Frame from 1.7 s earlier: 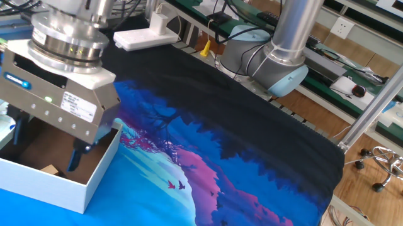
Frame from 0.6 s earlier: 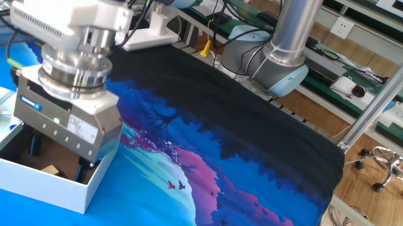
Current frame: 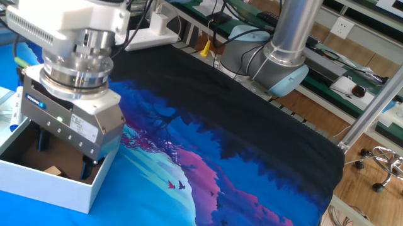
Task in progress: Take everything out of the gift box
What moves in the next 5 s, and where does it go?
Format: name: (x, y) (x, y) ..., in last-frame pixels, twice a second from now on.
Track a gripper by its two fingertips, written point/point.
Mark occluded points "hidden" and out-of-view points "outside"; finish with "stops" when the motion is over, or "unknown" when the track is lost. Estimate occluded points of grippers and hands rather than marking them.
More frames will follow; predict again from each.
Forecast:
robot gripper: (42, 150)/(84, 179) (35, 136)/(82, 166) (30, 124)/(79, 155) (27, 121)/(76, 153) (26, 123)/(74, 156) (24, 119)/(76, 154) (20, 117)/(89, 151) (16, 114)/(84, 148) (22, 114)/(72, 143) (31, 120)/(62, 137) (39, 125)/(56, 134)

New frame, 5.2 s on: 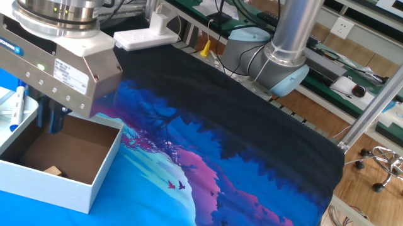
small wooden block: (53, 173) (53, 173) (53, 173) (53, 173) (53, 173) (53, 173) (53, 173) (53, 173) (51, 173) (50, 172) (53, 160)
robot gripper: (42, 127)/(54, 132) (45, 138)/(57, 144) (47, 149)/(60, 156) (47, 154)/(60, 162) (47, 161)/(59, 170) (47, 166)/(59, 177) (43, 167)/(60, 179) (39, 168)/(61, 180) (41, 169)/(58, 179) (43, 170)/(56, 178) (49, 158)/(61, 165)

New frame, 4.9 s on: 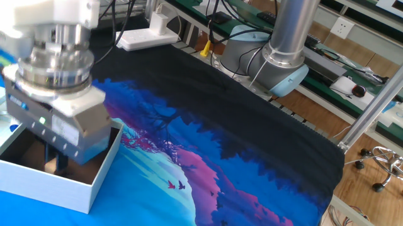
small wooden block: (52, 166) (55, 136) (6, 100) hidden hidden hidden hidden hidden hidden hidden hidden
robot gripper: (48, 164)/(60, 172) (50, 132)/(64, 139) (1, 94)/(14, 100) outside outside (0, 63)/(22, 83) (0, 71)/(43, 92) (8, 104)/(42, 121) (51, 137)/(60, 141) (57, 149)/(64, 153) (58, 146)/(63, 150)

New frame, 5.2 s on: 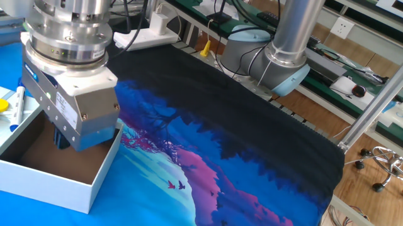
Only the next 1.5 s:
robot gripper: (58, 145)/(62, 149) (63, 141)/(68, 144) (65, 127)/(71, 131) (68, 110)/(74, 114)

